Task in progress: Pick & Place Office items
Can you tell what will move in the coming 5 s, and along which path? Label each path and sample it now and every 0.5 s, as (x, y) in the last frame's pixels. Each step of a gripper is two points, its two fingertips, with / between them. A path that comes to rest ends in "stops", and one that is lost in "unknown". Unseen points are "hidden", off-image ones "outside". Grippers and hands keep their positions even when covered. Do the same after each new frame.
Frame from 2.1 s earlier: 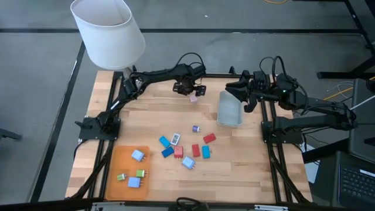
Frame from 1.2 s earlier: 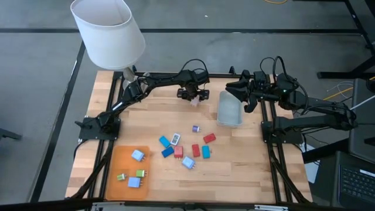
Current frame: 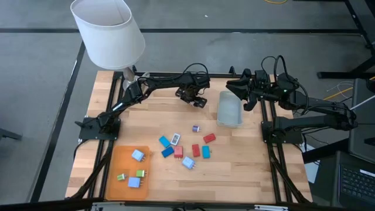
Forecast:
pink charger: (193, 100) (193, 100) (193, 100) hidden (172, 93) (144, 132) (128, 159) (128, 169) (125, 170) stops
robot's left gripper: (188, 104)/(194, 107) (188, 104)/(193, 108) (190, 104)/(195, 108) (202, 80)/(206, 85) (170, 92)/(174, 98) (144, 134)/(146, 139) (126, 160)/(127, 166) (123, 166)/(126, 173) (130, 160)/(133, 168) (148, 134)/(151, 142) (184, 112)/(183, 122)

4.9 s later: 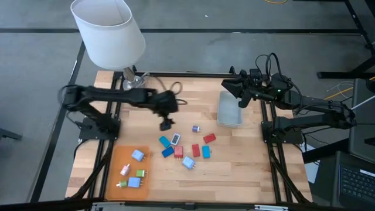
purple charger: (196, 129) (196, 129) (196, 129) (196, 129) (196, 129) (196, 129) (196, 129) (196, 123) (197, 91) (167, 81) (145, 115)
robot's left gripper: (175, 113)/(175, 123) (196, 113)/(196, 122) (198, 105)/(199, 113) (199, 114)/(199, 123) (197, 126)/(195, 135) (199, 124)/(198, 133) (195, 126)/(194, 134) (198, 131)/(199, 135) (207, 93)/(207, 97) (168, 80)/(170, 84) (147, 114)/(148, 118)
robot's right gripper: (222, 83)/(222, 80) (245, 81)/(246, 78) (259, 105)/(258, 101) (250, 111)/(249, 107) (249, 112)/(248, 108) (244, 116)/(243, 112) (245, 116)/(243, 112) (245, 115)/(243, 111) (239, 118)/(238, 115) (233, 119)/(232, 116) (232, 120)/(232, 116)

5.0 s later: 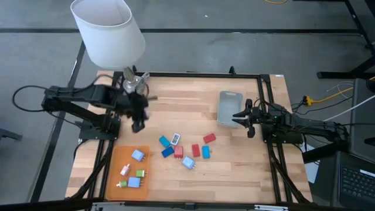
purple charger: (145, 115) hidden hidden hidden (120, 162) stops
light blue charger: (189, 163) (189, 163) (189, 163) (189, 163) (189, 163) (189, 163) (189, 163) (189, 163) (189, 163) (191, 162) (205, 159)
robot's left gripper: (147, 114)/(148, 118) (127, 153)/(128, 158) (123, 154)/(125, 160) (127, 157)/(129, 166) (152, 137)/(153, 146) (188, 103)/(187, 110) (189, 138)/(185, 146) (188, 154)/(180, 163) (193, 157)/(187, 166) (191, 159)/(186, 169) (207, 157)/(207, 164)

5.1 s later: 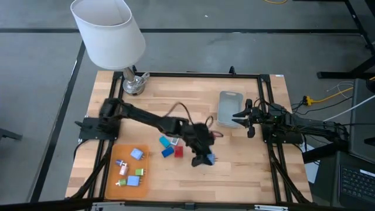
purple charger: (120, 163) (120, 163) (120, 163) hidden hidden hidden (115, 169) stops
light blue charger: (209, 158) (179, 138) (135, 139) (122, 167) (127, 171) (127, 163) (127, 155) (128, 155) (131, 164) stops
robot's left gripper: (213, 157)/(212, 164) (185, 136)/(176, 146) (138, 134)/(140, 144) (124, 166)/(128, 175) (130, 167)/(133, 174) (129, 156)/(133, 162) (127, 151)/(131, 156) (128, 151)/(134, 158) (143, 145)/(148, 150) (163, 134)/(164, 146) (174, 144)/(164, 150)

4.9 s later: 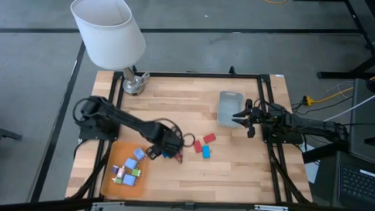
red charger: (179, 152) hidden hidden hidden hidden hidden (214, 120) (182, 98) (156, 108) (146, 139) (142, 143)
robot's left gripper: (172, 142)/(163, 149) (187, 152)/(178, 156) (187, 149)/(177, 153) (184, 150)/(173, 154) (182, 153)/(173, 156) (195, 148)/(190, 154) (216, 117)/(217, 126) (177, 84)/(182, 94) (156, 101)/(162, 111) (148, 134)/(153, 142) (143, 140)/(148, 146)

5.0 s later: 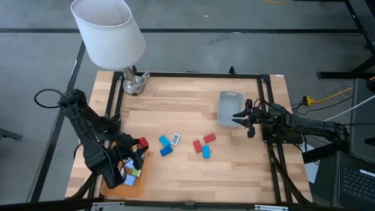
red charger: (142, 144) (137, 151) (125, 153) (123, 154) (122, 154) hidden hidden hidden (122, 154) stops
robot's left gripper: (143, 140)/(148, 146) (139, 147)/(144, 153) (122, 149)/(128, 155) (119, 149)/(126, 158) (129, 149)/(136, 157) (147, 130)/(155, 138) (151, 122)/(159, 129) (153, 114)/(162, 119) (154, 105)/(164, 108) (154, 102)/(163, 104) (153, 105)/(163, 107)
robot's right gripper: (232, 120)/(232, 116) (232, 120)/(232, 116) (232, 120)/(232, 116) (232, 120)/(232, 116) (232, 120)/(232, 116) (232, 120)/(232, 116) (232, 120)/(232, 116) (232, 118)/(232, 114) (267, 102)/(265, 98) (269, 93)/(266, 90) (253, 85)/(251, 83)

